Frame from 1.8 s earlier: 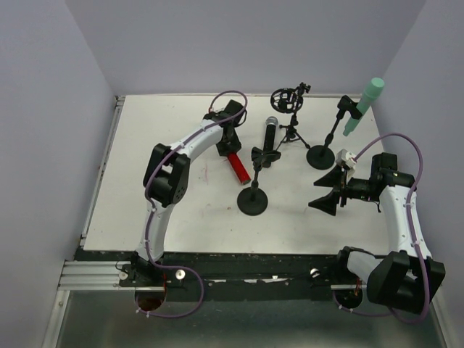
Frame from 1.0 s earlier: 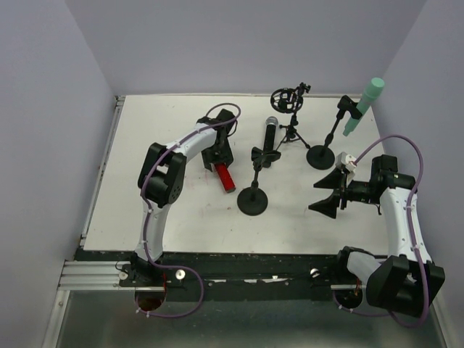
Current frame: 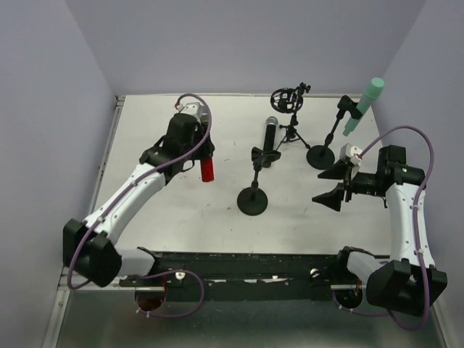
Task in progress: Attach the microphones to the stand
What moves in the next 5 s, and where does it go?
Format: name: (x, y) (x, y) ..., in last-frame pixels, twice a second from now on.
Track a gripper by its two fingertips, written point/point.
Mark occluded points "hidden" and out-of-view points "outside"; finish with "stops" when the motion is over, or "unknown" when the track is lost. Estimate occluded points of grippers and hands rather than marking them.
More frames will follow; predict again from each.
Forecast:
red glitter microphone: (206, 147) (241, 125) (296, 125) (325, 129) (327, 126) (324, 122) (320, 120) (323, 123) (326, 127) (326, 128) (320, 124)
robot's left gripper: (204, 148)/(214, 148) (228, 121)/(237, 131) (315, 124)/(320, 137) (331, 130)/(335, 143) (332, 128)/(337, 140) (330, 122)/(334, 133) (325, 121)/(330, 130) (333, 128)/(338, 137) (334, 132)/(338, 140) (295, 132)/(303, 156) (249, 135)/(258, 166)
robot's right gripper: (313, 197)/(318, 175) (320, 165)/(326, 141) (330, 136)/(334, 114) (332, 135)/(334, 113) (333, 135)/(336, 112) (333, 130)/(336, 108) (330, 120)/(330, 105) (323, 121)/(322, 107) (322, 119)/(321, 112) stops

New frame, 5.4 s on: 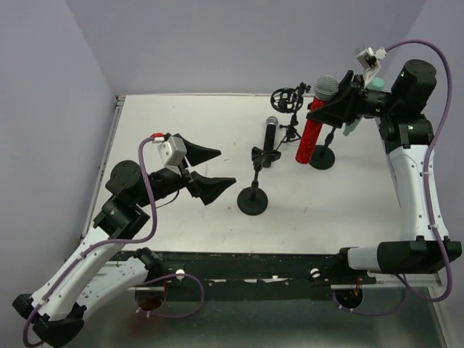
red glitter microphone: (315, 120) (307, 128) (303, 133) (299, 137) (294, 140) (290, 143) (290, 143) (290, 143) (289, 146) (282, 150) (274, 154)
robot's left gripper: (221, 152)/(235, 177) (220, 166)/(233, 191) (244, 151)/(254, 177) (259, 144)/(263, 164) (260, 147)/(263, 161) (257, 145)/(262, 168) (256, 148)/(261, 169) (259, 151)/(261, 159) (258, 155)/(258, 155) (257, 157)/(257, 157) (254, 157)/(254, 158)
robot's right gripper: (306, 115)/(306, 106) (297, 126)/(298, 116) (293, 131)/(293, 121) (288, 137)/(288, 127) (284, 140)/(283, 129) (280, 144)/(280, 133) (280, 144)/(280, 133) (280, 143)/(280, 132) (278, 146)/(277, 135) (275, 152)/(273, 140) (266, 153)/(263, 141)

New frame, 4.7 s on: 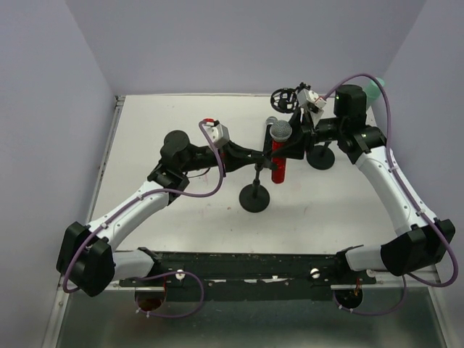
red glitter microphone: (279, 152) (271, 155) (271, 154) (272, 153) (277, 155) (278, 155) (278, 155) (248, 132) (193, 84) (173, 71) (167, 72)
black round-base microphone stand: (257, 183) (256, 183) (255, 184) (254, 185) (257, 186) (257, 186) (257, 186) (235, 168) (192, 125) (175, 113) (171, 113)
robot's left gripper: (256, 157)/(256, 158) (252, 157)/(252, 158) (251, 153)/(254, 162) (248, 152)/(256, 174) (239, 169)/(247, 191) (256, 165)/(263, 183) (266, 172)/(268, 177) (255, 170)/(255, 170) (187, 104)/(187, 104) (167, 92)/(167, 92) (164, 99)/(169, 100)
robot's right gripper: (270, 154)/(268, 142) (263, 155)/(261, 145) (262, 154)/(261, 144) (262, 153)/(261, 142) (265, 162)/(265, 138) (281, 168)/(283, 142) (288, 181)/(291, 157) (288, 189)/(291, 165) (288, 190)/(292, 166) stops

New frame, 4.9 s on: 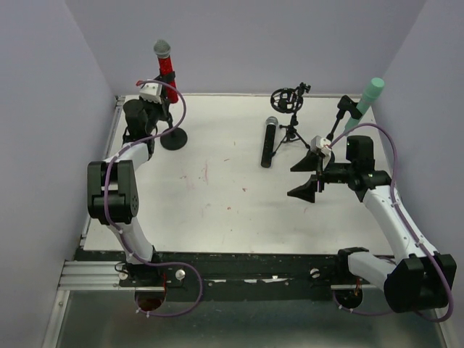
black microphone with silver head: (269, 142) (269, 142) (269, 142) (269, 142) (269, 142) (269, 142) (269, 142) (267, 141) (262, 141) (255, 140) (249, 140)
black tripod stand with shock mount: (291, 118) (291, 118) (291, 118) (291, 118) (291, 118) (291, 118) (291, 118) (291, 118) (289, 139) (285, 164) (284, 169)
robot's left gripper: (167, 98)/(168, 99) (153, 108)/(175, 111) (147, 130)/(166, 124) (175, 143)/(190, 142) (183, 156)/(199, 161) (183, 157)/(200, 161) (184, 157)/(200, 161) (184, 157)/(200, 161) (184, 158)/(200, 161) (192, 160)/(207, 164) (219, 164)/(235, 166)
robot's right gripper: (287, 192)/(290, 169) (288, 192)/(291, 169) (287, 188)/(294, 167) (285, 178)/(294, 158) (288, 137)/(299, 126) (292, 120)/(302, 114) (290, 106)/(299, 102) (292, 104)/(294, 103) (287, 124)/(289, 123) (284, 153)/(285, 151) (282, 179)/(289, 162)

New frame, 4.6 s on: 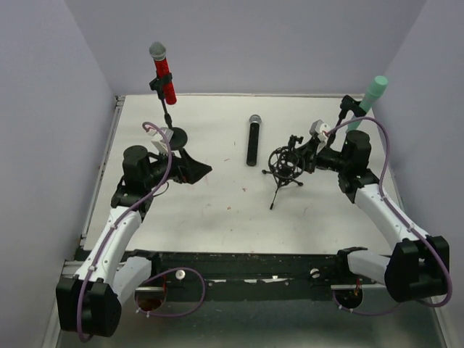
black microphone with silver head: (253, 140) (248, 140) (243, 139) stops
black tripod stand with shock mount: (284, 169) (284, 169) (284, 169) (284, 170) (287, 167) (292, 150) (288, 157) (283, 161) stops
robot's left gripper: (197, 163)/(211, 167) (221, 158)/(238, 158) (214, 160)/(232, 164) (200, 162)/(220, 170) (189, 167)/(210, 178) (189, 172)/(209, 183) (190, 173)/(210, 183) (201, 169)/(219, 175) (219, 140)/(238, 138) (229, 141)/(243, 140) (229, 146)/(242, 146)
robot's right gripper: (284, 157)/(285, 154) (282, 182)/(290, 163) (284, 186)/(289, 164) (282, 171)/(283, 152) (282, 165)/(283, 162) (296, 140)/(298, 140) (289, 152)/(292, 150) (282, 174)/(291, 160) (288, 182)/(298, 159) stops

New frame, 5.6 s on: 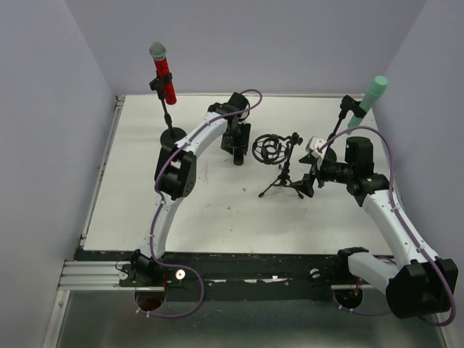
black microphone with silver head: (239, 139) (241, 140) (228, 163) (223, 170) (220, 171) (211, 168) (203, 150) (228, 128) (267, 110) (276, 107) (278, 107)
robot's left gripper: (233, 154)/(246, 154) (237, 155)/(244, 156) (221, 182)/(227, 182) (217, 160)/(236, 161) (220, 164)/(228, 164) (213, 156)/(222, 157) (201, 151)/(209, 159) (232, 105)/(237, 119) (278, 92)/(282, 104) (283, 95)/(288, 105) (285, 94)/(290, 104)
robot's right gripper: (290, 184)/(299, 161) (291, 183)/(301, 159) (292, 183)/(301, 159) (292, 183)/(302, 159) (293, 183)/(303, 159) (295, 188)/(305, 163) (300, 162)/(307, 133) (299, 183)/(307, 158) stops

